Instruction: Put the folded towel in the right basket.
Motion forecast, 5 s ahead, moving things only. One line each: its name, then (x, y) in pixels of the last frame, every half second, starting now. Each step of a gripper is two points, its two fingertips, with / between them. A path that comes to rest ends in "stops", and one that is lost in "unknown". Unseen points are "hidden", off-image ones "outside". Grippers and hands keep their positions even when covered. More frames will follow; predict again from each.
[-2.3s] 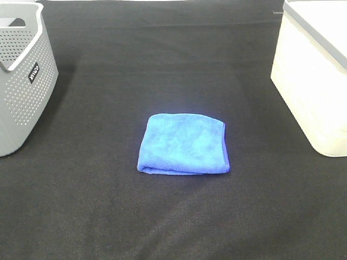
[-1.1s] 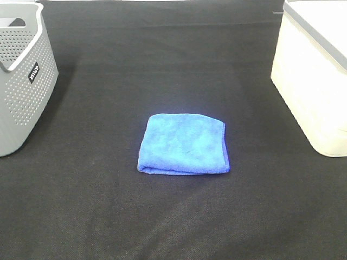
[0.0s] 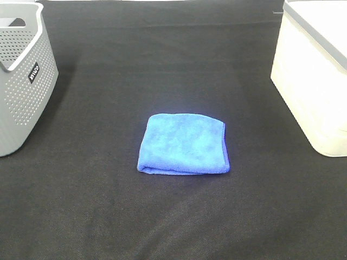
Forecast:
folded blue towel: (184, 145) (184, 145) (184, 145) (184, 145) (184, 145) (184, 145) (184, 145) (182, 145) (179, 145) (173, 96) (167, 48)
black robot gripper: outside outside outside outside outside (299, 81)/(324, 96) (217, 120)/(260, 134) (190, 126)/(232, 138) (164, 133)/(204, 142) (162, 87)/(188, 92) (160, 40)/(171, 42)

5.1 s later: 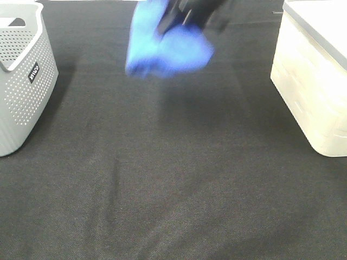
folded blue towel: (166, 41) (298, 16) (339, 27) hidden hidden hidden hidden hidden hidden hidden hidden

